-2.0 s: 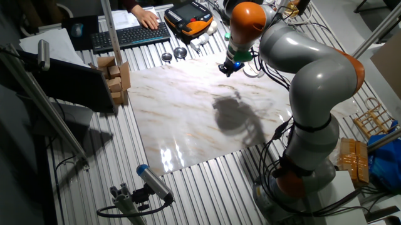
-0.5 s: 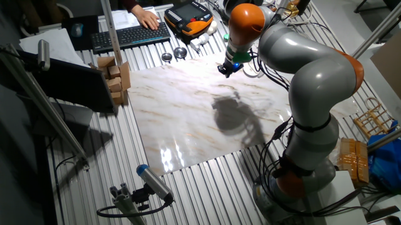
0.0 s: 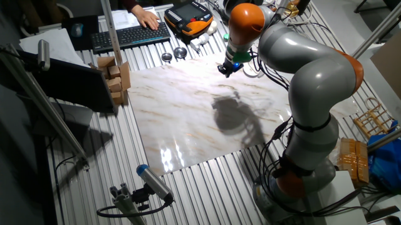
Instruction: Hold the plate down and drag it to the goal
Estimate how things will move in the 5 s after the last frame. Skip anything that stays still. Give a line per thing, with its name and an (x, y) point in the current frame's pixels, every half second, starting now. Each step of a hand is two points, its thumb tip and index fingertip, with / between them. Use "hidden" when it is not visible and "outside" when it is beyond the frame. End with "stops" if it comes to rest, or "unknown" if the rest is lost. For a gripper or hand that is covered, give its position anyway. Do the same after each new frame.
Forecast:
human hand: (159, 19)/(157, 28) (144, 3)/(142, 7) (85, 31)/(77, 33) (83, 31)/(77, 33) (83, 31)/(77, 33) (83, 31)/(77, 33) (88, 29)/(82, 32) (115, 19)/(106, 26) (86, 30)/(78, 31) stops

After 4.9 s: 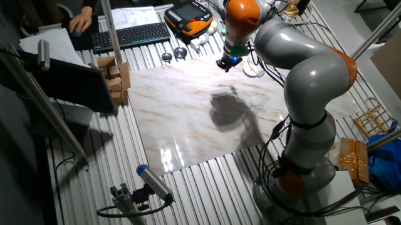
human hand: (83, 31)/(78, 32) (83, 31)/(78, 32) (83, 31)/(78, 32) (83, 31)/(77, 32) (101, 22)/(95, 28) (125, 14)/(119, 24) (137, 16)/(134, 25) (150, 17)/(148, 27) (158, 18)/(157, 27) stops

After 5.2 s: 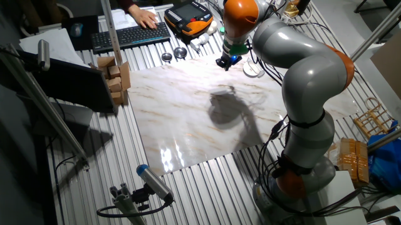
human hand: (157, 16)/(155, 27) (90, 28)/(82, 28) (84, 32)/(79, 33) (84, 32)/(78, 33) (83, 31)/(77, 33) (83, 31)/(76, 33) (83, 31)/(76, 33) (83, 31)/(78, 32) (83, 31)/(78, 32) (87, 31)/(78, 32) (125, 25)/(120, 29)

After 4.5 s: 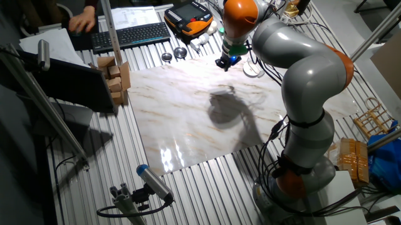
human hand: (87, 31)/(78, 32) (125, 25)/(120, 29) (155, 20)/(155, 27) stops

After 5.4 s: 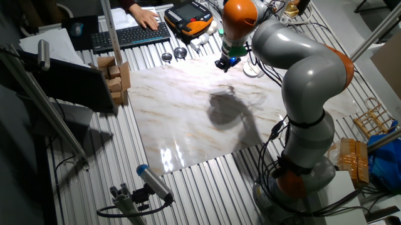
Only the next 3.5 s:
human hand: (159, 16)/(157, 28) (123, 7)/(117, 18) (84, 30)/(78, 31) stops

